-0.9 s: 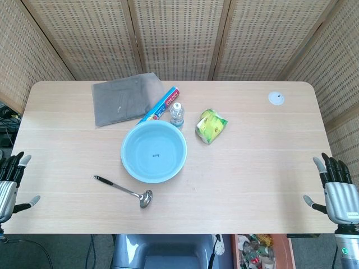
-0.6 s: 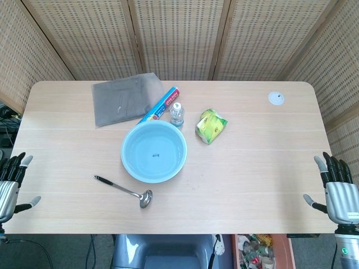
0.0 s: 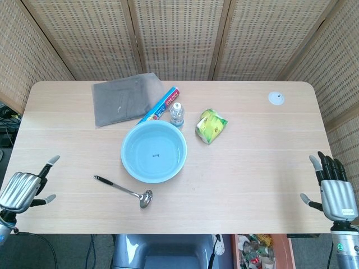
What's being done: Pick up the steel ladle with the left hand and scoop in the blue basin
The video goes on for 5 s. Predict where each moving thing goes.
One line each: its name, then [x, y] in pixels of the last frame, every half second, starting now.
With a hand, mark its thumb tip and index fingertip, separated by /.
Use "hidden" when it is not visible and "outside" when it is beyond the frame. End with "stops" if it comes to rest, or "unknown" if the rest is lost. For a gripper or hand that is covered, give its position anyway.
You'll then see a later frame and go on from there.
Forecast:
steel ladle with black handle: [127, 191] [127, 191] [127, 191] [127, 191] [127, 191] [127, 191] [127, 191] [126, 191] [124, 191] [118, 188] [124, 170]
left robot hand: [55, 196]/[59, 156] [79, 195]/[89, 173] [96, 190]/[105, 176] [101, 187]/[109, 176] [106, 186]/[112, 178] [109, 187]/[115, 180] [111, 187]/[116, 180] [112, 186]/[116, 181] [108, 183]/[111, 179] [101, 178]/[104, 174] [106, 158]/[109, 154]
right robot hand: [301, 194]/[310, 156] [302, 193]/[312, 154] [305, 191]/[316, 153] stops

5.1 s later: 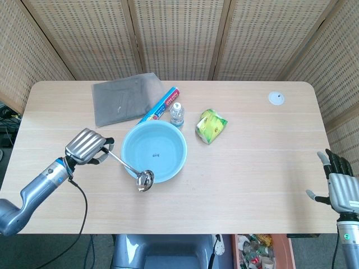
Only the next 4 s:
steel ladle with black handle: [126, 166] [139, 146] [147, 147] [150, 147] [152, 147] [153, 145] [151, 139] [146, 136] [141, 134]
left robot hand: [108, 154]/[111, 149] [120, 135]/[123, 131] [132, 136]/[135, 131] [137, 136]/[140, 131] [141, 136]/[144, 130] [141, 133]/[144, 127] [136, 128]/[139, 122] [131, 125]/[135, 118] [125, 122]/[130, 116]
right robot hand: [307, 191]/[318, 152] [309, 189]/[320, 151] [310, 189]/[322, 151] [310, 188]/[323, 150] [311, 187]/[325, 149] stops

